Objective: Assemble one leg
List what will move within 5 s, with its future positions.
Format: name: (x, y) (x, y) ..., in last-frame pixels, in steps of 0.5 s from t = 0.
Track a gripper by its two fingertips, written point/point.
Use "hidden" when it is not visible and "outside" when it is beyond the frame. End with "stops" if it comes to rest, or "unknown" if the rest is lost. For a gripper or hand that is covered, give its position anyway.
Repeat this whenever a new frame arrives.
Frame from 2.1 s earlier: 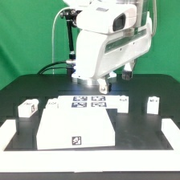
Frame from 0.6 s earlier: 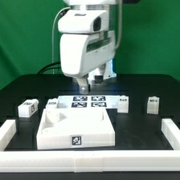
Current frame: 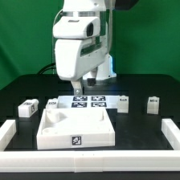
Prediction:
white square tabletop: (76, 127) (76, 127) (76, 127) (76, 127) (82, 128) (88, 130) (97, 132) (120, 137) (130, 137) stops
robot gripper: (79, 95)/(91, 85) (78, 108)/(80, 97) (77, 114)/(79, 105) (76, 119)/(77, 113) (84, 119)/(84, 114) (91, 119)/(91, 114) (101, 120)/(101, 116) (121, 125)/(120, 120) (128, 127)/(127, 122) (129, 131)/(126, 116) (129, 131)/(125, 116)

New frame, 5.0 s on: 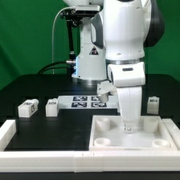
robot gripper: (129, 131)/(125, 116) (131, 103)/(129, 92) (130, 101)/(140, 93) (129, 99)/(151, 95) (129, 97)/(162, 96) (130, 97)/(164, 97) (132, 97)/(165, 97) (134, 97)/(167, 98) (136, 103)/(169, 105) (140, 104)/(167, 105) (147, 103)/(160, 104)

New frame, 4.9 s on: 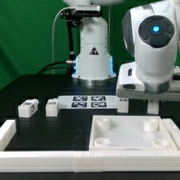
white square tabletop: (130, 137) (130, 137) (130, 137) (130, 137) (130, 137) (130, 137) (130, 137) (130, 137) (130, 137) (129, 136) (126, 137)
white table leg: (153, 105) (152, 98) (159, 87) (163, 85) (160, 84) (167, 85) (169, 100) (167, 110) (161, 115) (165, 125) (162, 125)
robot gripper: (147, 104)/(160, 105) (145, 98)/(159, 98) (151, 86)/(167, 86) (154, 84)/(172, 83) (150, 83)/(170, 80) (156, 83)/(177, 79) (157, 97)/(178, 94) (154, 107)/(177, 104) (149, 112)/(172, 109) (153, 121)/(175, 118) (147, 122)/(174, 119)

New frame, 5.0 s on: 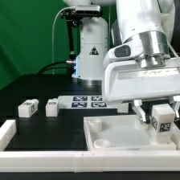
white square tabletop: (126, 137) (126, 137) (126, 137) (126, 137) (126, 137) (126, 137) (126, 137) (130, 136) (131, 136) (132, 135) (133, 137)
white table leg: (162, 125) (162, 125) (162, 125) (162, 125) (162, 125) (163, 125) (163, 125) (162, 125) (165, 124) (168, 124) (167, 125)
robot gripper: (147, 122)/(174, 119) (142, 123)/(178, 118) (142, 124)/(178, 119) (142, 123)/(178, 116) (145, 122)/(178, 116) (150, 122)/(176, 117) (151, 122)/(174, 117) (150, 118)/(174, 120) (157, 118)/(175, 123) (164, 118)/(175, 126) (161, 117)/(178, 128)

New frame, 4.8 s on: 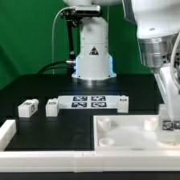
robot gripper: (164, 116)/(178, 128) (157, 117)/(178, 126) (151, 120)/(178, 125) (155, 123)/(178, 123) (156, 123)/(177, 124) (156, 122)/(175, 128) (157, 120)/(177, 131) (154, 118)/(178, 129) (148, 124)/(178, 123) (153, 126)/(178, 125) (155, 127)/(178, 127)

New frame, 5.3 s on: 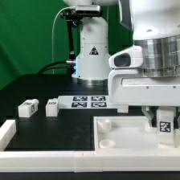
white table leg: (165, 127) (166, 127) (168, 128) (168, 128) (168, 128) (168, 128) (167, 128) (164, 128) (167, 128) (168, 129) (168, 129)
robot gripper: (154, 127)/(176, 128) (155, 124)/(172, 131) (156, 123)/(174, 132) (152, 124)/(178, 131) (149, 128)/(178, 129) (152, 129)/(178, 128) (156, 129)/(178, 129) (154, 126)/(173, 132) (157, 125)/(173, 134) (153, 124)/(178, 133) (148, 127)/(178, 130)

